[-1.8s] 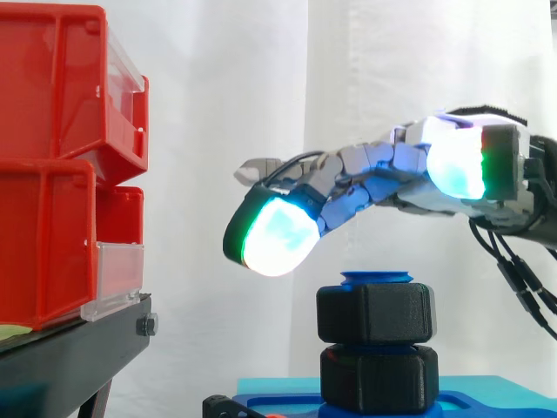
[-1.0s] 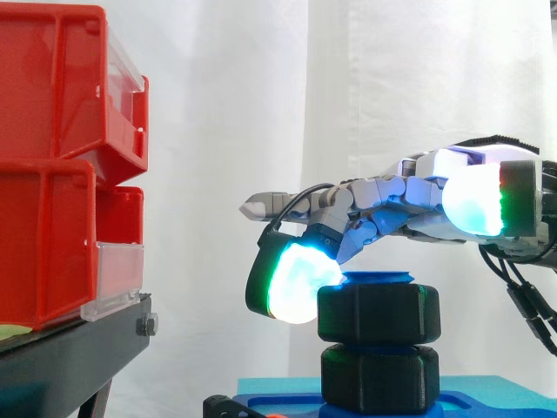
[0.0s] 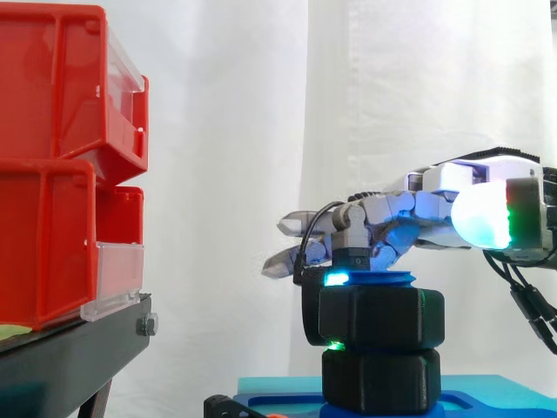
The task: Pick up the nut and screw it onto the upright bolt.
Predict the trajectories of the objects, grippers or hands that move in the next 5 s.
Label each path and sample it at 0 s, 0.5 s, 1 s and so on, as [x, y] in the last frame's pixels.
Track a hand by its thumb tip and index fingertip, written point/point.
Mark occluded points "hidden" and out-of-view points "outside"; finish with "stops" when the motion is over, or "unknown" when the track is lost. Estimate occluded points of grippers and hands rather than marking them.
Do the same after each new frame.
five-fingered robot hand: [455, 215]/[338, 346] [446, 173]/[353, 307] [431, 123]/[284, 246] [411, 162]/[249, 285] [419, 193]/[256, 321] [419, 207]/[281, 334] [417, 198]/[312, 331] [411, 178]/[312, 313] [404, 161]/[288, 292] [398, 143]/[264, 272] [419, 161]/[278, 314]

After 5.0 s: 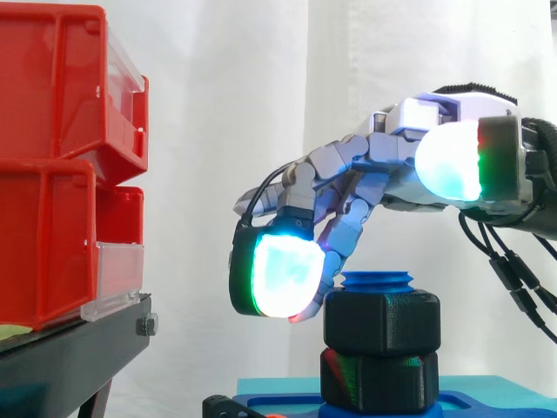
five-fingered robot hand: [419, 161]/[278, 314] [428, 172]/[285, 327] [428, 175]/[308, 326] [427, 178]/[330, 325] [427, 179]/[348, 320] [420, 149]/[324, 286] [413, 130]/[269, 262] [419, 146]/[241, 273] [430, 171]/[252, 306] [432, 179]/[261, 313] [433, 187]/[273, 321]

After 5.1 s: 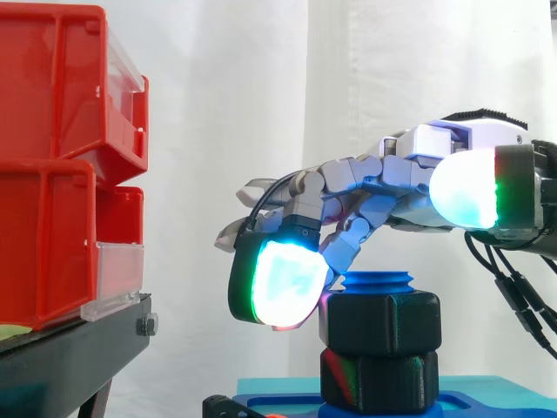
five-fingered robot hand: [433, 188]/[277, 322] [435, 211]/[289, 329] [434, 206]/[297, 322] [433, 208]/[318, 327] [441, 224]/[357, 338] [436, 217]/[351, 331] [430, 183]/[305, 297] [435, 195]/[277, 308] [445, 227]/[297, 344] [444, 229]/[308, 343] [437, 209]/[302, 322]

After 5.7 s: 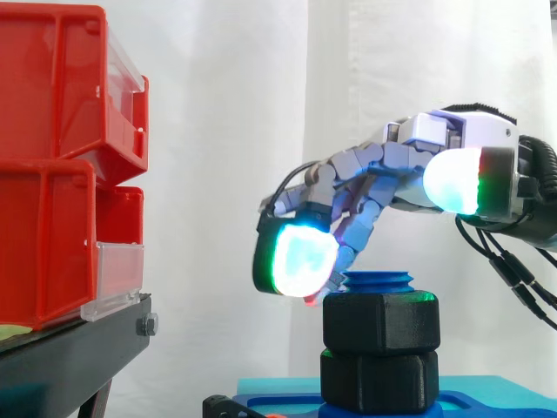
five-fingered robot hand: [427, 179]/[293, 293] [433, 202]/[280, 313] [440, 226]/[266, 333] [443, 242]/[289, 347] [444, 243]/[303, 347] [443, 243]/[317, 353] [438, 218]/[323, 338] [429, 186]/[279, 299] [422, 179]/[230, 286] [428, 187]/[239, 307] [433, 202]/[272, 337]

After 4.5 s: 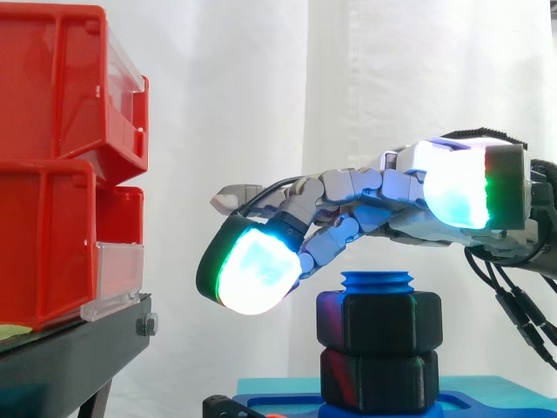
five-fingered robot hand: [428, 187]/[239, 307] [433, 202]/[272, 337] [434, 222]/[278, 342] [437, 223]/[278, 337] [441, 222]/[282, 337] [445, 220]/[285, 336] [445, 231]/[300, 343] [446, 242]/[315, 349] [447, 251]/[328, 355] [447, 215]/[338, 318] [498, 159]/[393, 255]

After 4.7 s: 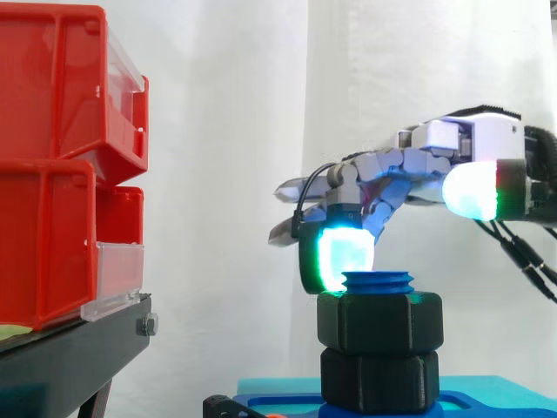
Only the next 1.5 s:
five-fingered robot hand: [446, 190]/[342, 292] [533, 138]/[427, 231] [548, 141]/[483, 232] [555, 144]/[516, 233]

